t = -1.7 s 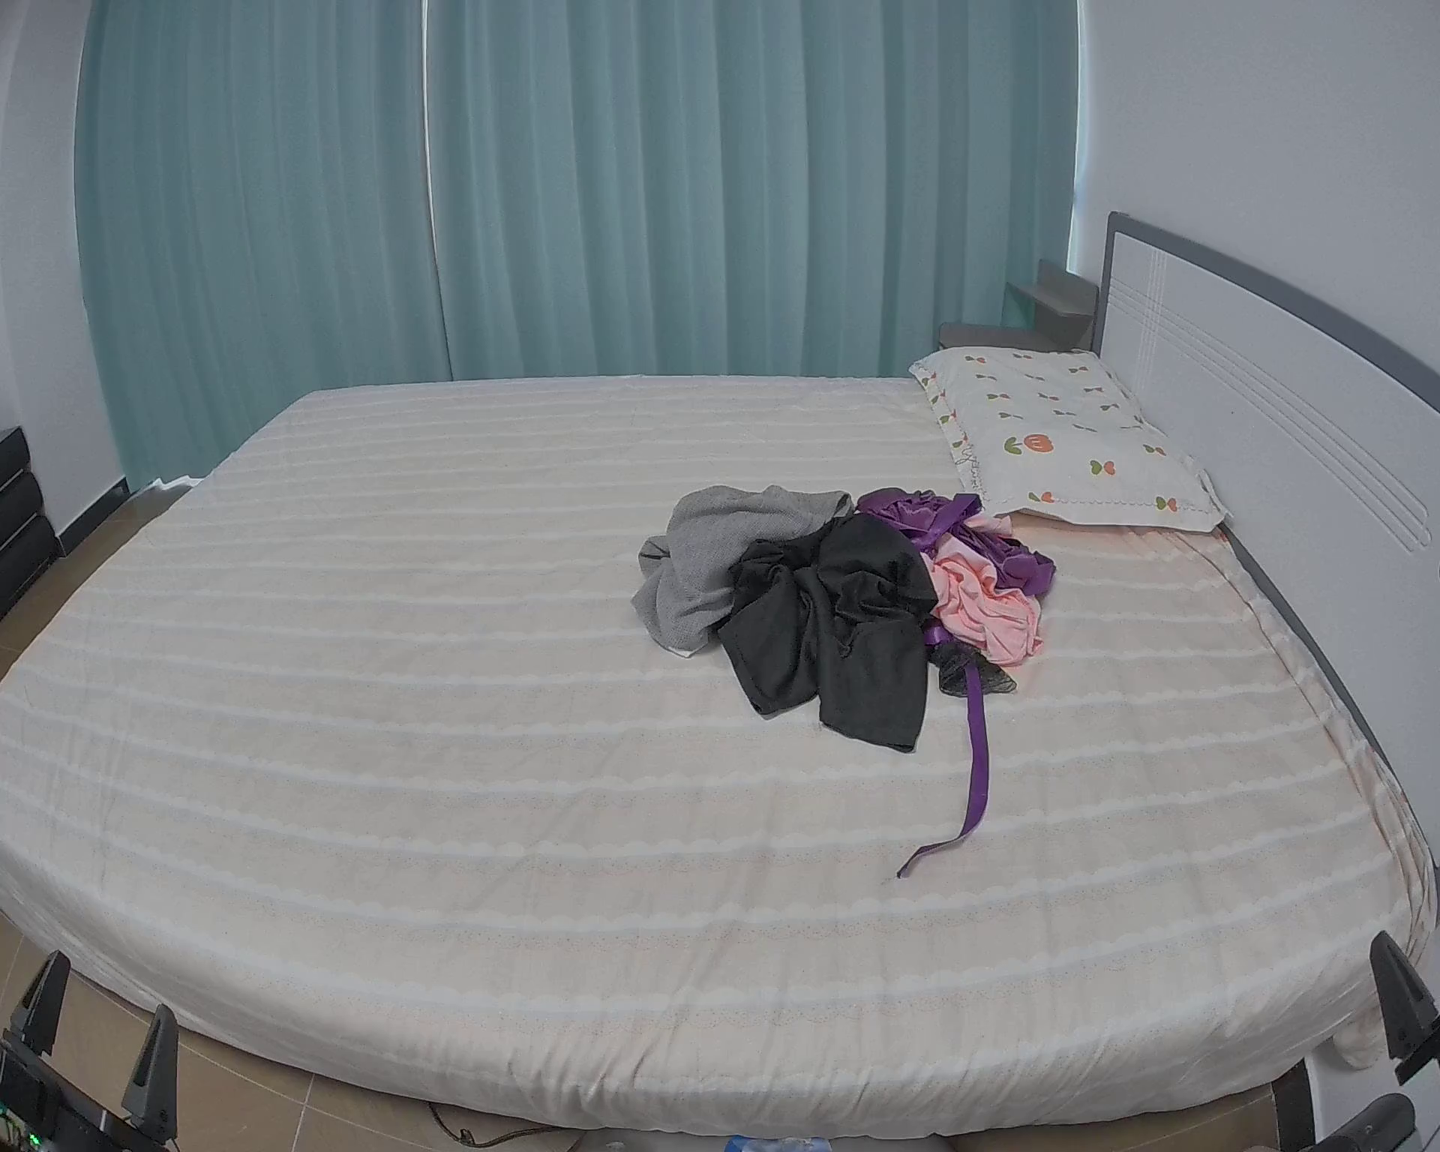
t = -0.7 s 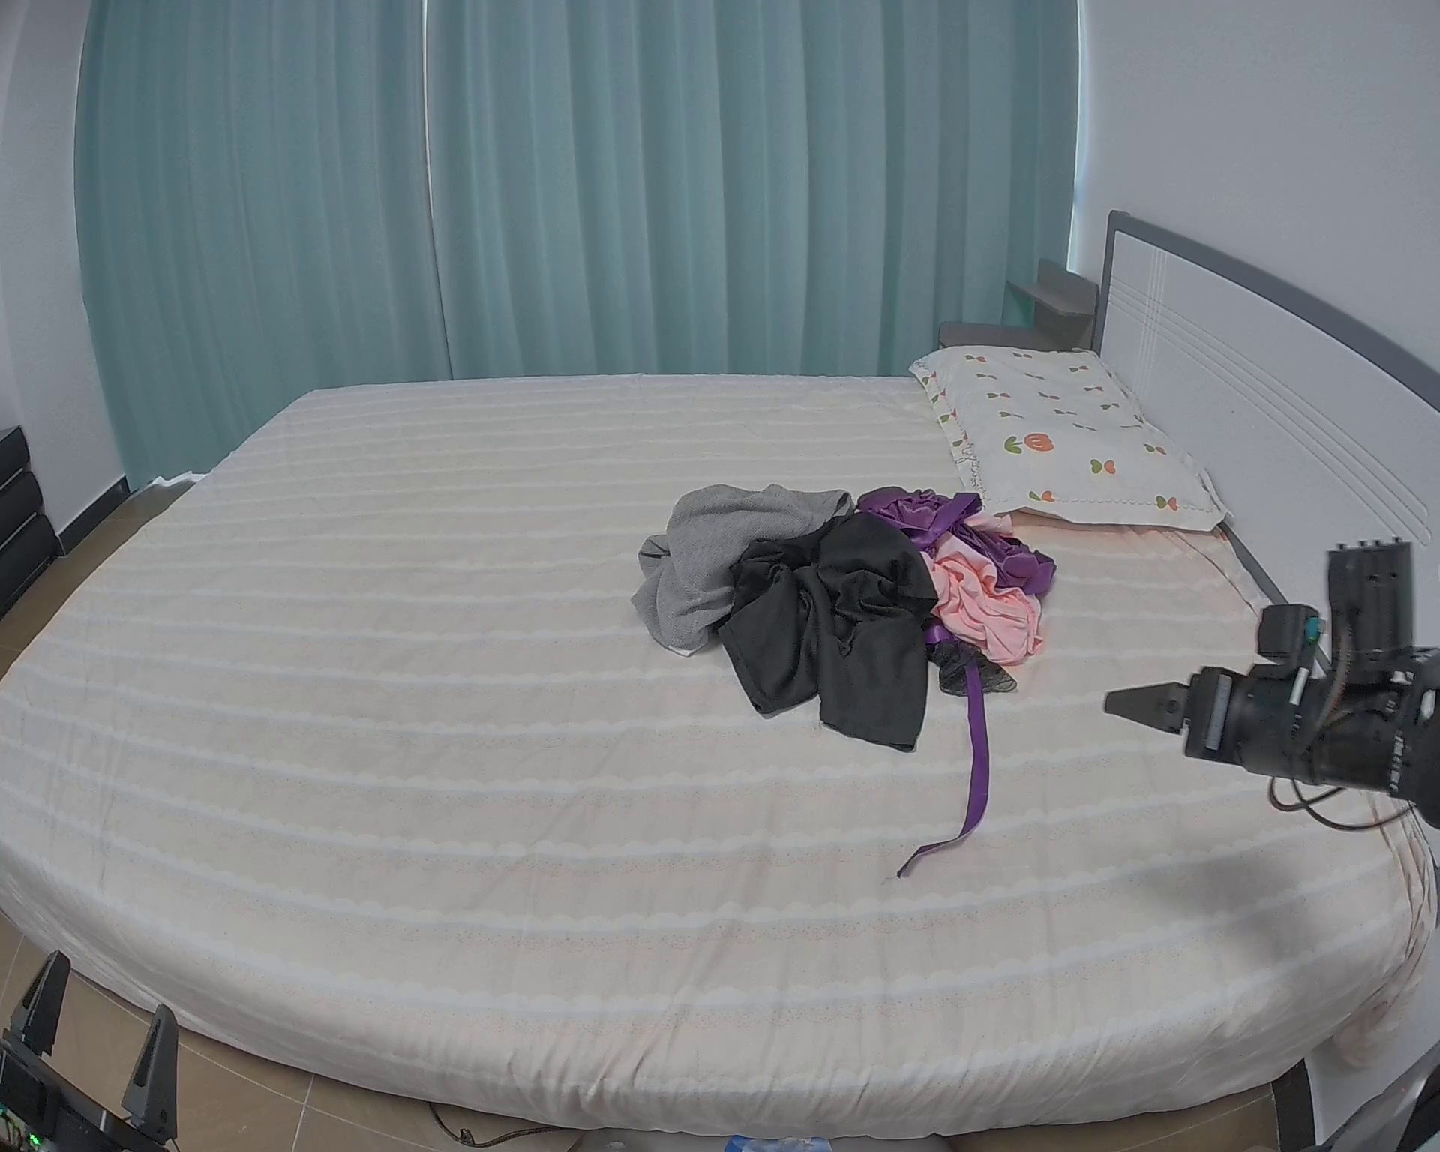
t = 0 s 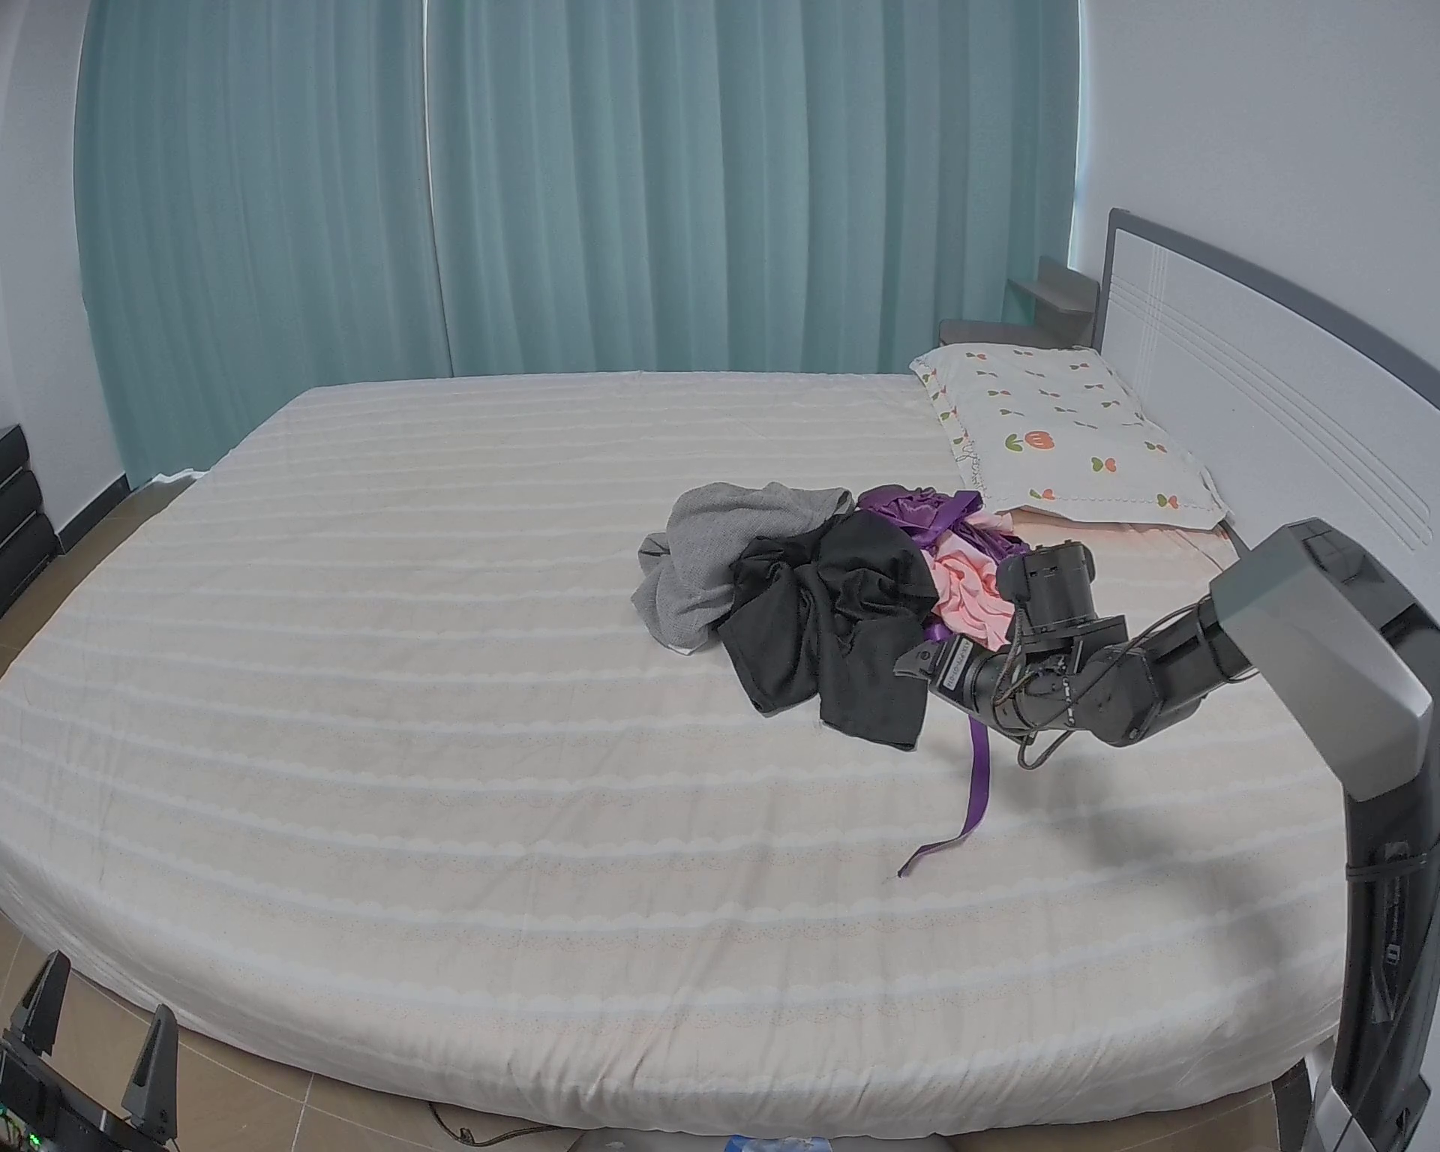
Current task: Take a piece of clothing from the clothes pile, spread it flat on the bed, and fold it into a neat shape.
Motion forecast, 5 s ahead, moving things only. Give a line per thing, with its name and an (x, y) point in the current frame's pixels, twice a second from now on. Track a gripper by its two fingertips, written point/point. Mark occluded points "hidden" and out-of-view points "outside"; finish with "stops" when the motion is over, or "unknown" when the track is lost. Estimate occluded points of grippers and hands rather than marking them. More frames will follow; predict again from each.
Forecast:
black shirt: (830, 623) (830, 622) (830, 622) (831, 620) (832, 614) (846, 657) (905, 622) (922, 612) (910, 622) (910, 623) (920, 614)
robot's left gripper: (67, 958)/(167, 1011) (68, 958)/(167, 1011) (67, 958)/(167, 1011) (68, 958)/(167, 1011) (67, 958)/(167, 1011) (68, 958)/(168, 1011) (23, 903)/(108, 961) (143, 823)/(238, 881) (398, 767)/(513, 780) (732, 748)/(862, 740) (732, 732)/(848, 696)
robot's right gripper: (904, 674)/(981, 720) (869, 693)/(938, 741) (853, 693)/(917, 739) (877, 705)/(881, 709) (895, 713)/(900, 717) (944, 625)/(948, 630) (1028, 338)/(1030, 346) (1012, 299)/(1014, 307) (984, 327)/(986, 335) (975, 349)/(977, 357) (1010, 310)/(1012, 319)

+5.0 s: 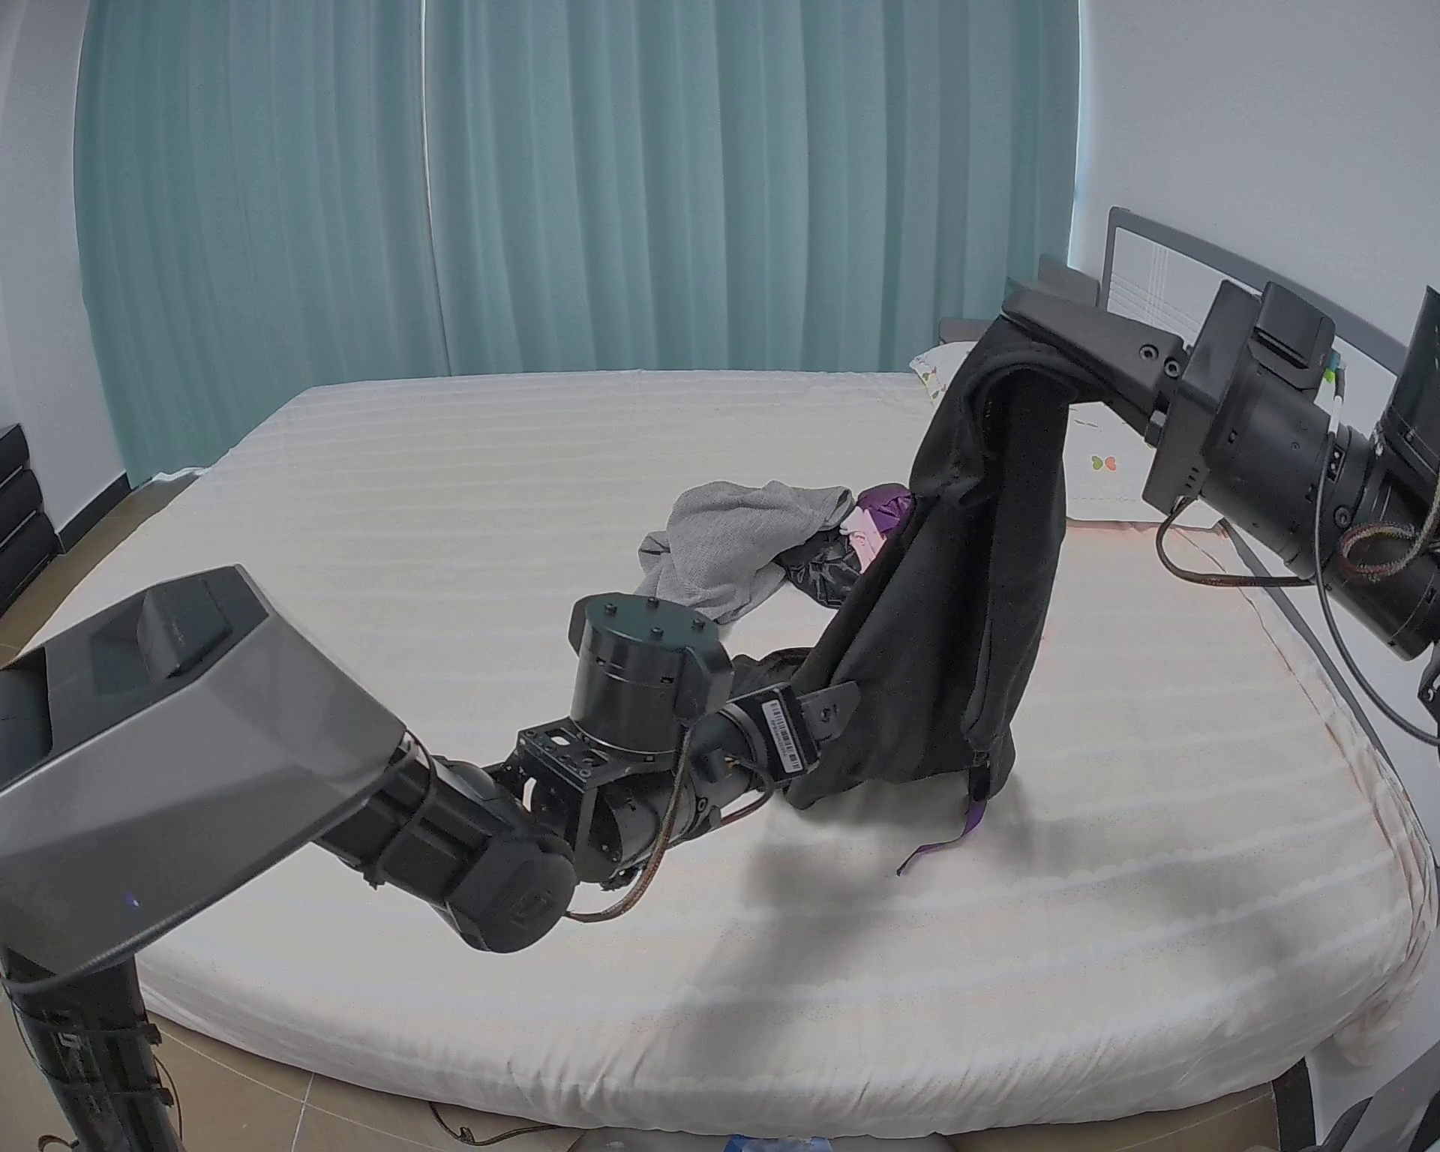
black shirt: (920, 614) (924, 616) (941, 626) (962, 638) (983, 650) (926, 699) (844, 736) (804, 782) (794, 819) (794, 799) (812, 794)
robot's left gripper: (732, 732)/(848, 696) (702, 757)/(816, 723) (720, 756)/(826, 722) (725, 751)/(819, 716) (714, 744)/(721, 742) (660, 683)/(668, 678) (557, 573)/(565, 566) (587, 721)/(594, 715) (583, 777)/(591, 771) (577, 775)/(584, 768) (557, 748)/(564, 741)
robot's right gripper: (1010, 310)/(1012, 319) (1023, 315)/(1024, 324) (1033, 258)/(1034, 268) (1113, 195)/(1113, 205) (1128, 280)/(1128, 289) (1030, 428)/(1032, 434) (1044, 378)/(1047, 385) (916, 622)/(920, 628) (910, 640)/(914, 645) stops

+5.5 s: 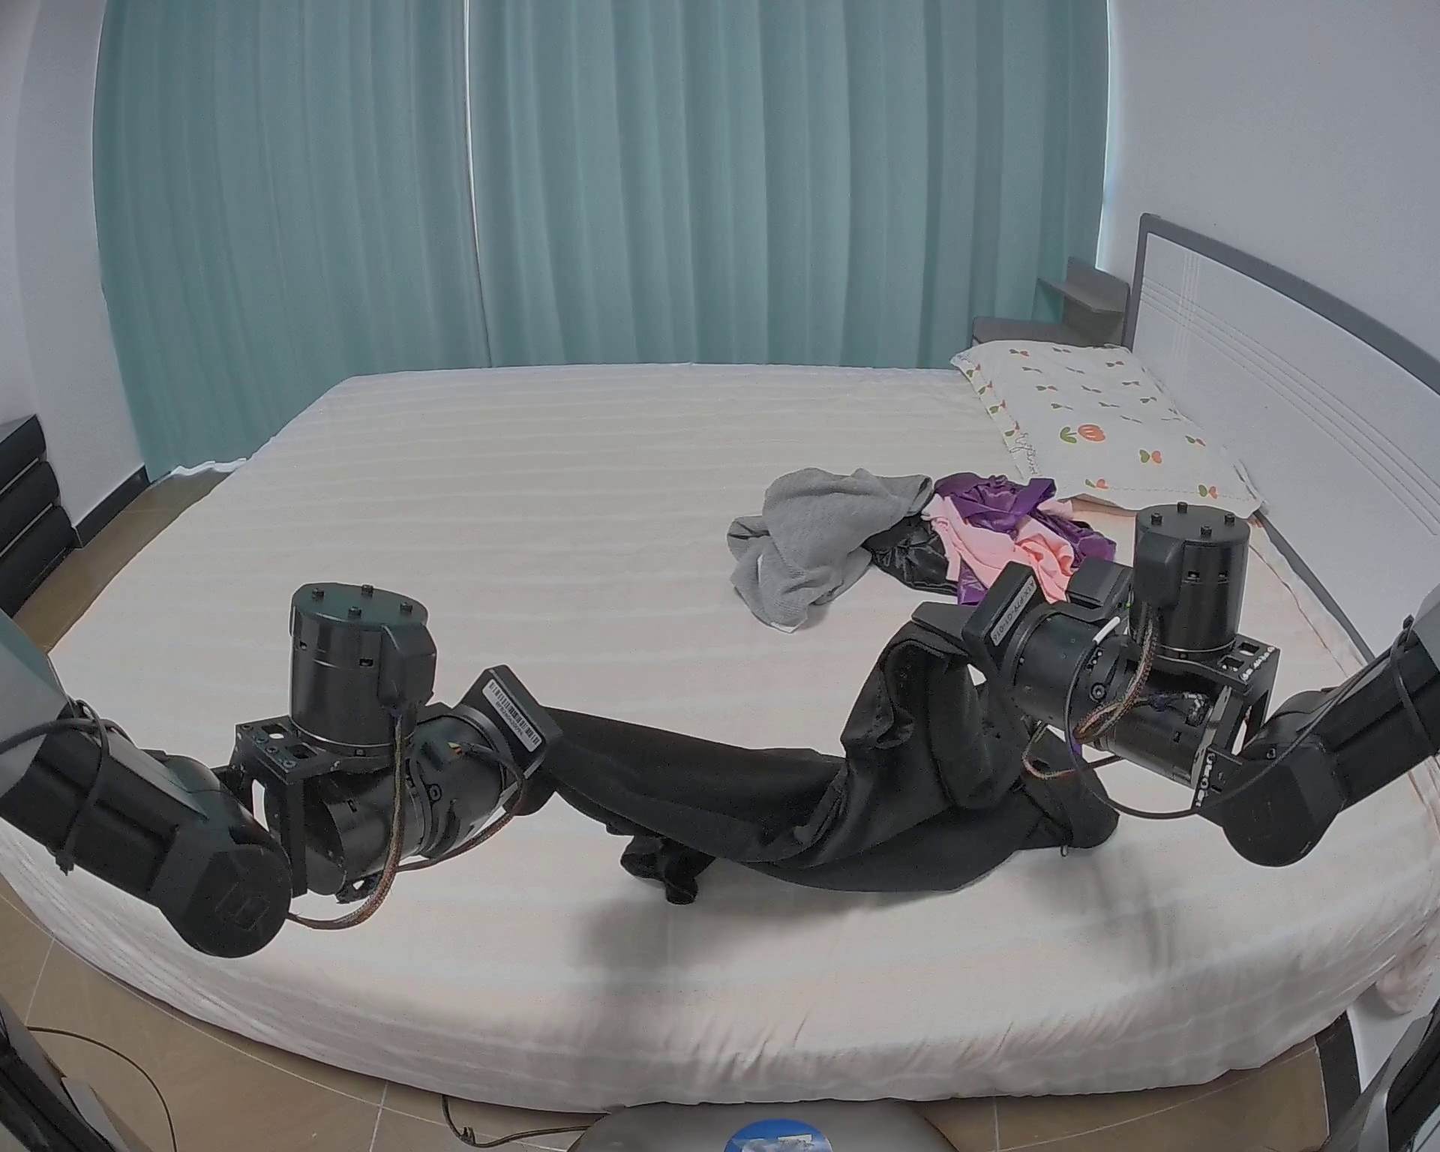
black shirt: (837, 790) (848, 792) (840, 794) (832, 794) (834, 807) (856, 780) (882, 742) (873, 656) (857, 704) (835, 785) (835, 826)
robot's left gripper: (549, 733)/(555, 726) (537, 720)/(544, 712) (527, 705)/(533, 697) (518, 696)/(524, 688) (517, 695)/(524, 687) (526, 734)/(532, 727) (471, 645)/(478, 636) (518, 456)/(525, 445) (563, 532)/(569, 525) (591, 621)/(597, 615) (575, 711)/(621, 661)
robot's right gripper: (921, 620)/(925, 626) (926, 613)/(930, 619) (932, 602)/(936, 608) (934, 598)/(938, 604) (975, 611)/(979, 616) (1059, 610)/(1062, 616) (1258, 422)/(1259, 430) (1205, 223)/(1208, 231) (1063, 332)/(1067, 338) (998, 487)/(1003, 492) (948, 571)/(1007, 623)

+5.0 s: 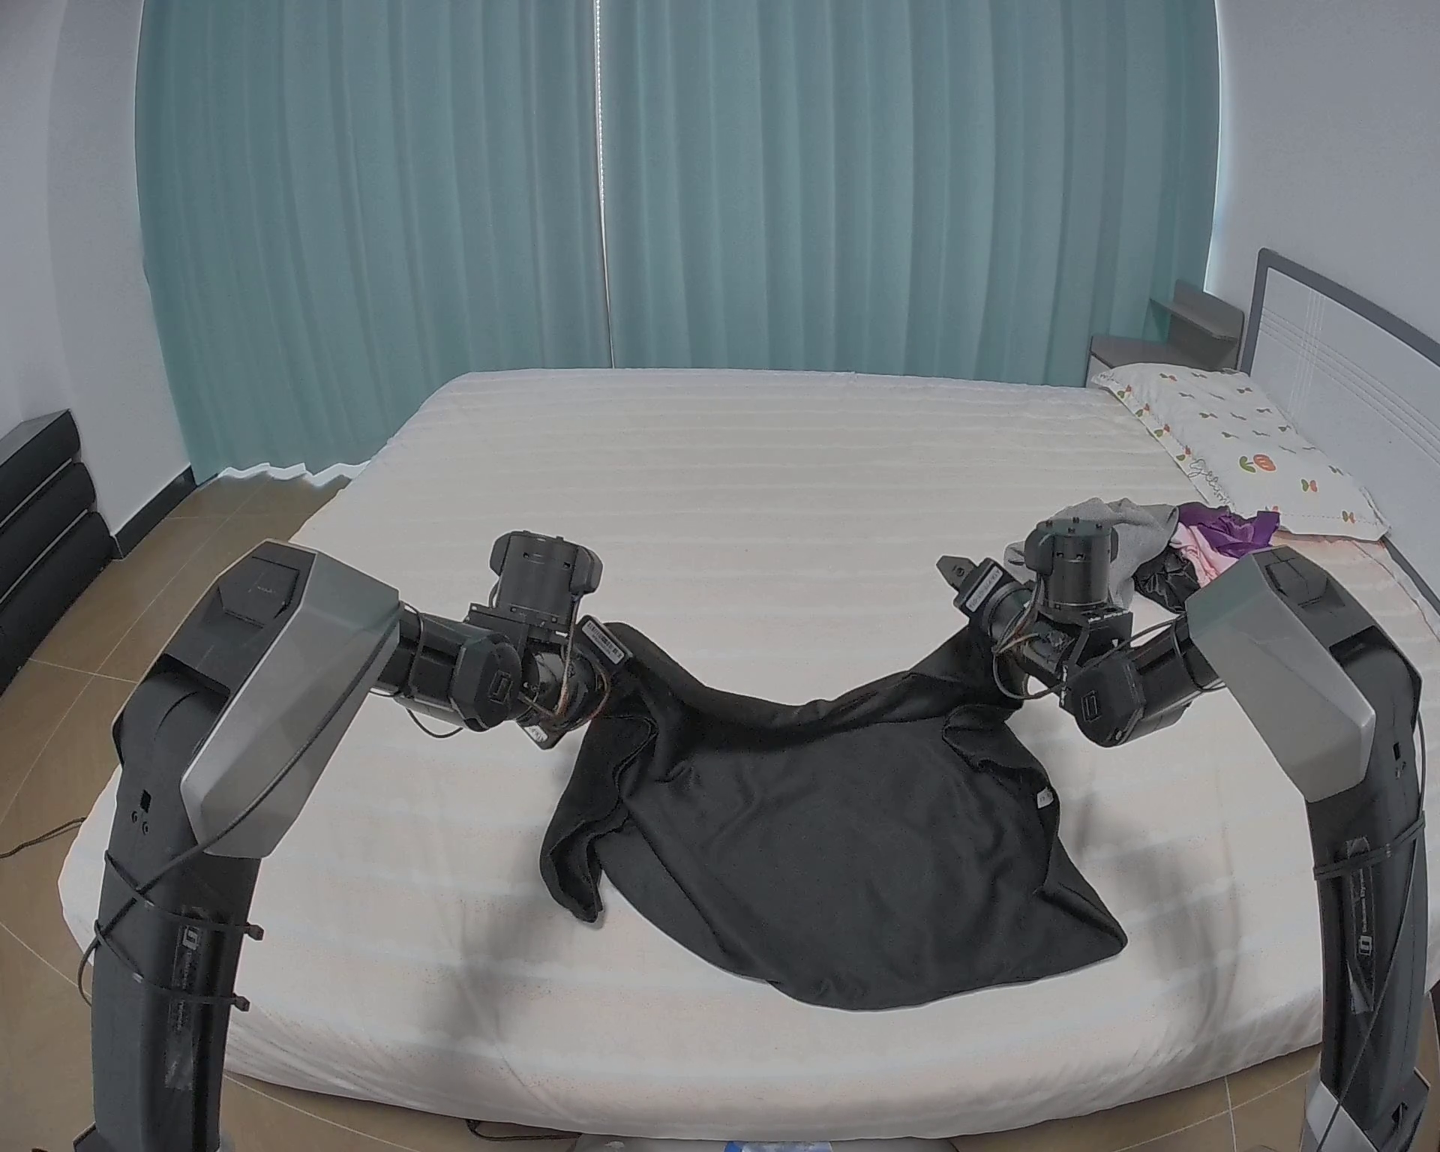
robot's left gripper: (575, 711)/(621, 661) (500, 775)/(562, 703) (484, 820)/(555, 752) (487, 800)/(548, 716) (480, 774)/(516, 674) (470, 798)/(504, 700) (469, 807)/(504, 709) (470, 809)/(505, 711) stops
robot's right gripper: (948, 571)/(1007, 623) (1007, 573)/(1061, 632) (1003, 614)/(1058, 674) (966, 662)/(1026, 723) (938, 675)/(1001, 735) (955, 680)/(959, 683) (958, 574)/(961, 578) (939, 604)/(994, 655) (948, 659)/(1018, 694) (916, 698)/(992, 732) (910, 714)/(973, 777)

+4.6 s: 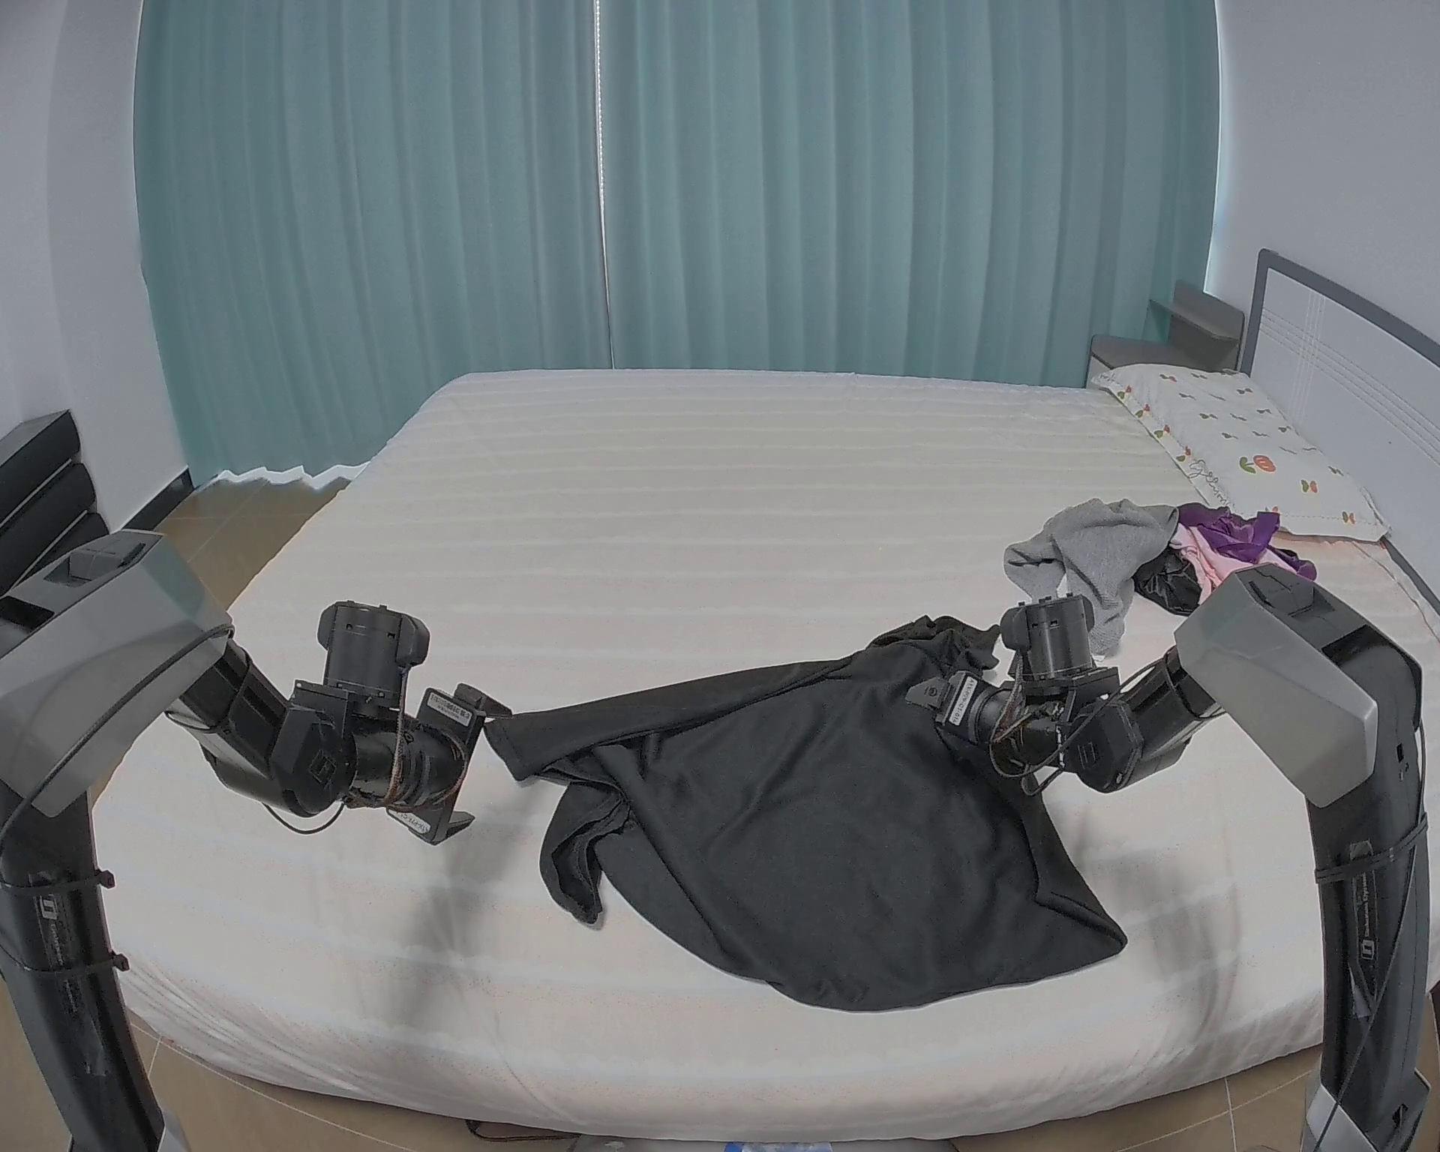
robot's right gripper: (914, 701)/(988, 740) (911, 715)/(972, 781) (919, 706)/(970, 766) (973, 714)/(976, 718) (1045, 695)/(1047, 699) (1070, 689)/(1086, 719) (1030, 660)/(1083, 717) (985, 670)/(1054, 695) (1040, 670)/(1045, 672) (1076, 664)/(1080, 666) (1052, 648)/(1104, 698)

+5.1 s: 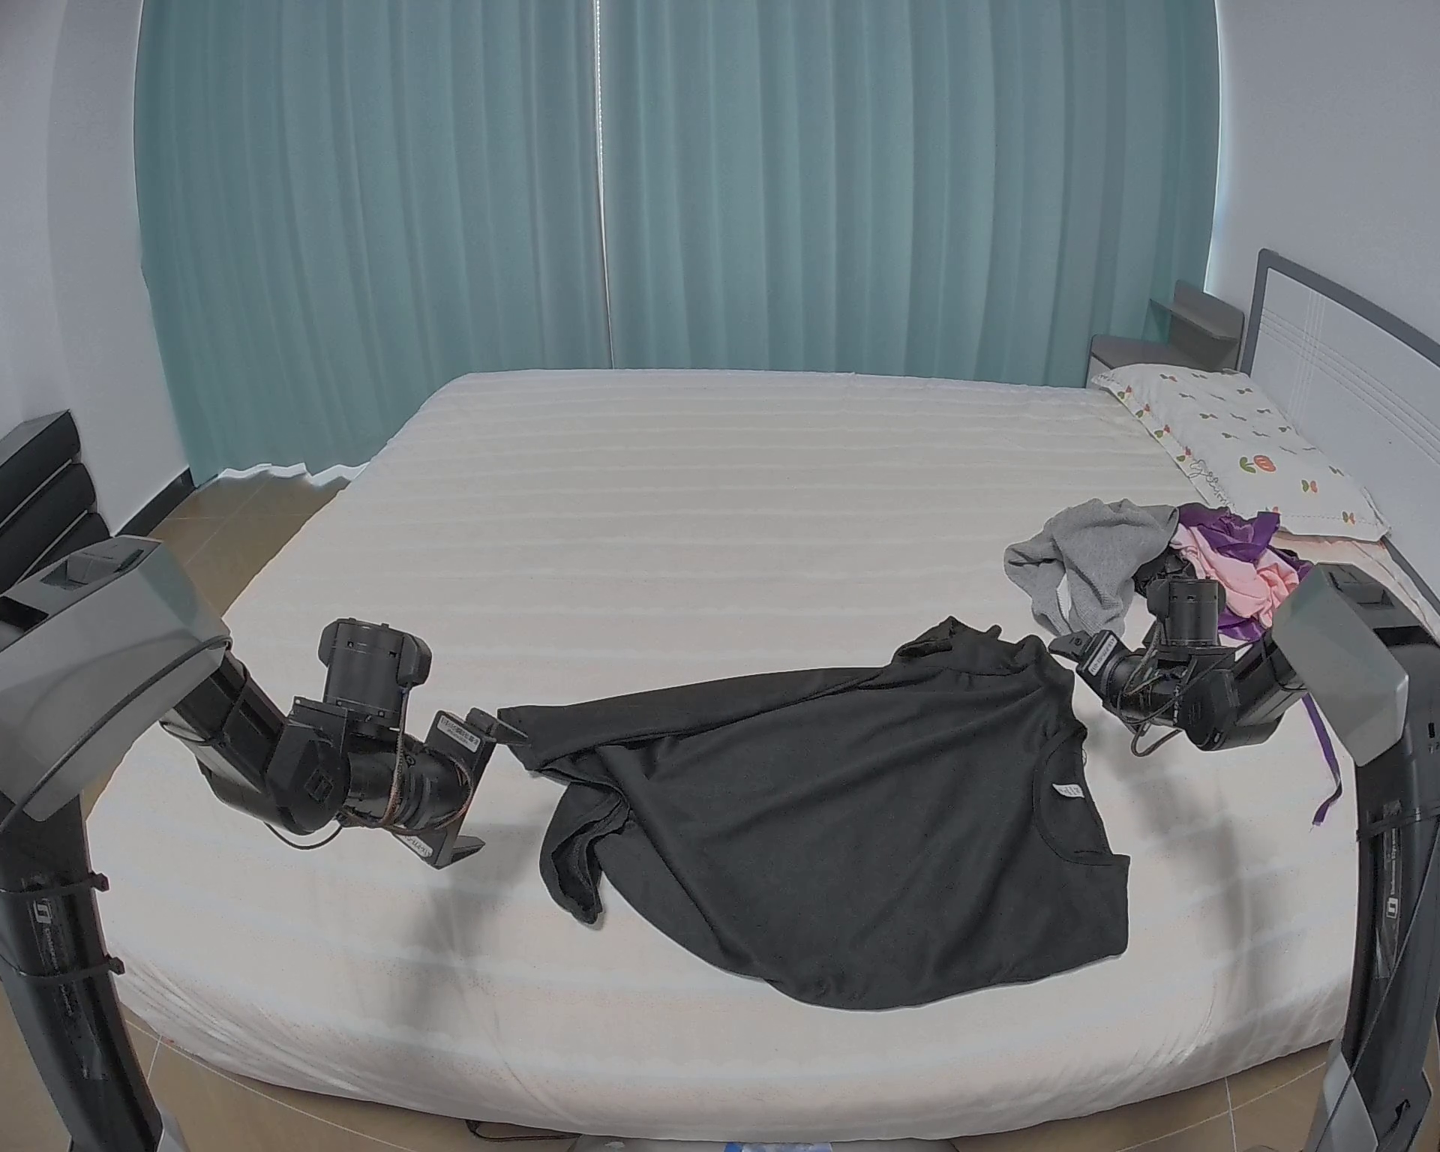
black shirt: (853, 810) (850, 800) (836, 759) (822, 749) (805, 754) stops
robot's left gripper: (482, 841)/(524, 745) (489, 855)/(533, 759) (497, 869)/(545, 773) (509, 872)/(560, 777) (527, 843)/(583, 753) (547, 842)/(613, 765) (530, 820)/(593, 745) (432, 772)/(479, 691) (474, 843)/(523, 756) (492, 834)/(554, 761) (495, 803)/(498, 799)
robot's right gripper: (1055, 653)/(1106, 707) (1074, 719)/(1123, 783) (1093, 754)/(1128, 829) (1091, 758)/(1123, 838) (1087, 764)/(1119, 843) (1086, 761)/(1119, 840) (1086, 761)/(1119, 840) (1089, 760)/(1121, 839) (1089, 761)/(1121, 840) (1085, 766)/(1118, 844) (1065, 796)/(1105, 868)

